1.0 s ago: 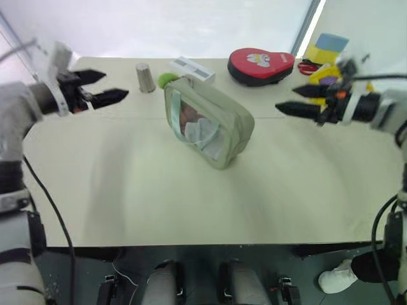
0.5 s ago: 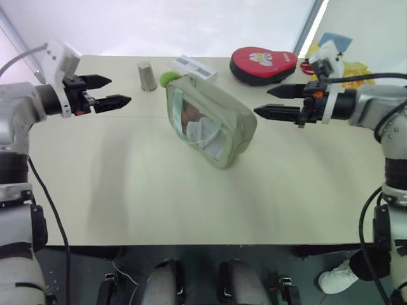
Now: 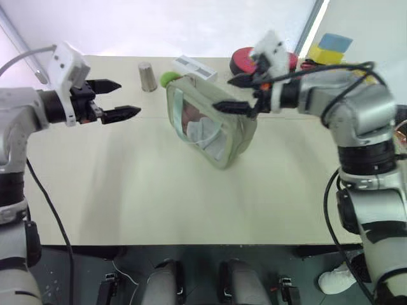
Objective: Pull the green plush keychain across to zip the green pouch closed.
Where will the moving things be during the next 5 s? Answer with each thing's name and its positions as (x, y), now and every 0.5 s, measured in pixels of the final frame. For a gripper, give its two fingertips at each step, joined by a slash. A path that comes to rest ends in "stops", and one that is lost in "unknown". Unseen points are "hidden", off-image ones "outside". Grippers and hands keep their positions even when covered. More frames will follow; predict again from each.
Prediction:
green pouch with clear window: (211, 121) (211, 121) (212, 119) (211, 124) (200, 126) (202, 142) stops
green plush keychain: (170, 80) (170, 80) (165, 93) (162, 98) (141, 105) (143, 135) (143, 135) (143, 135) (154, 129) (167, 122) (180, 115)
left gripper: (122, 86)/(142, 109) (127, 95)/(147, 118) (121, 92)/(142, 115) (120, 94)/(141, 117) (120, 90)/(141, 114) (119, 98)/(140, 121) (123, 109)/(144, 133) (130, 124)/(149, 149) (135, 122)/(152, 147) (136, 119)/(151, 144) (138, 116)/(149, 142)
right gripper: (226, 81)/(212, 105) (214, 102)/(202, 127) (224, 103)/(220, 115) (228, 111)/(224, 119) (222, 105)/(219, 112) (221, 128)/(221, 140) (230, 125)/(229, 139) (244, 130)/(239, 137) (243, 129)/(237, 137) stops

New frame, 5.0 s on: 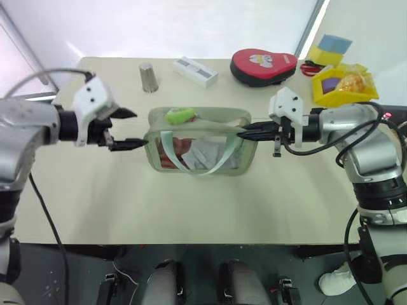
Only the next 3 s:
green plush keychain: (180, 115) (180, 115) (181, 114) (184, 112) (190, 106) (286, 118) (263, 157)
left gripper: (138, 116)/(149, 142) (144, 125)/(154, 142) (147, 128)/(154, 136) (149, 130)/(156, 136) (148, 130)/(155, 136) (148, 133)/(155, 139) (149, 133)/(156, 139)
right gripper: (242, 127)/(236, 135) (228, 108)/(223, 122) (211, 84)/(208, 107) (182, 100)/(180, 119) (190, 101)/(187, 111) (282, 114)/(280, 119) (259, 151)/(256, 156)

